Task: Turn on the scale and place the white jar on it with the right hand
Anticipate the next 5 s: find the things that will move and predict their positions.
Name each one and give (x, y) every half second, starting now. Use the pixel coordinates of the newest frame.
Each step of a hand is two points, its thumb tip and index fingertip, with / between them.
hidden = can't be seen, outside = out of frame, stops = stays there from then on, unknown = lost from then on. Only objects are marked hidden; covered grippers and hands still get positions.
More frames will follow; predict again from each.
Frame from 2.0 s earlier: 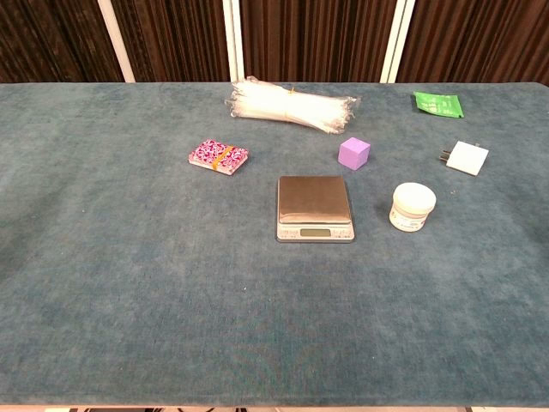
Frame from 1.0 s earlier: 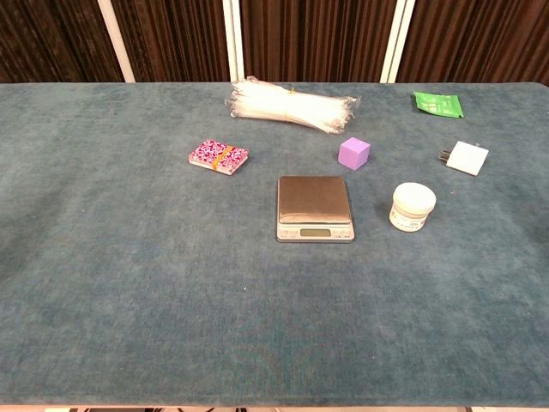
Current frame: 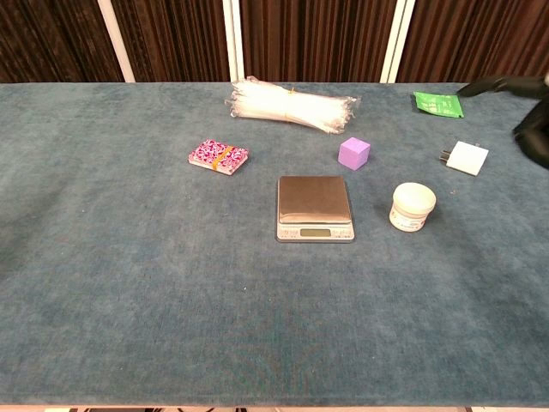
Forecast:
right robot hand: (547, 165)/(458, 94) (480, 206)/(363, 166) (448, 234)/(332, 195) (412, 251)/(306, 211) (387, 258)/(288, 220) (376, 260)/(283, 225) (371, 264)/(281, 230) (372, 267)/(282, 232) (374, 268)/(284, 233) (376, 269)/(285, 235) (371, 259)/(289, 233)

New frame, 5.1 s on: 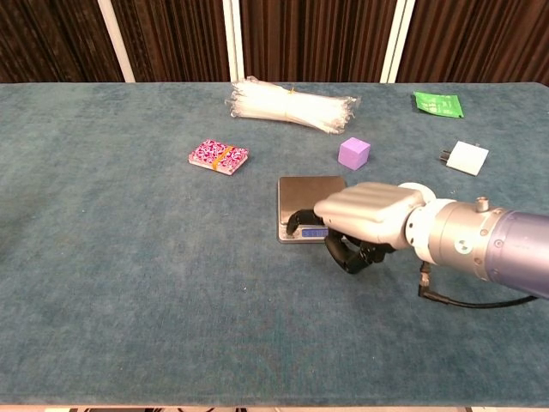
white jar: (412, 207) (412, 207) (412, 207) (412, 207) (412, 207) (413, 208) (411, 207) (384, 193) (336, 176) (311, 182) (317, 185)
right robot hand: (370, 256)/(290, 233) (371, 203)/(298, 170) (372, 182)/(335, 121) (421, 202)/(380, 142) (433, 217)/(391, 161) (426, 224)/(391, 182) (418, 218)/(392, 192) (390, 204)/(366, 178) (341, 187)/(318, 160) (315, 193)/(294, 168) (320, 195)/(300, 170)

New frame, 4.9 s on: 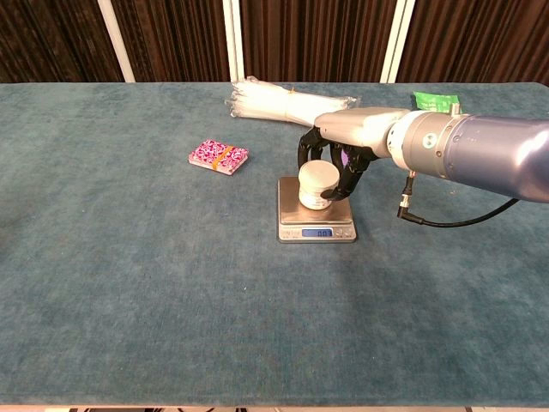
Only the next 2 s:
right robot hand: (321, 195)/(301, 170) (321, 191)/(297, 158) (329, 182)/(295, 126) (442, 128)/(407, 48) outside

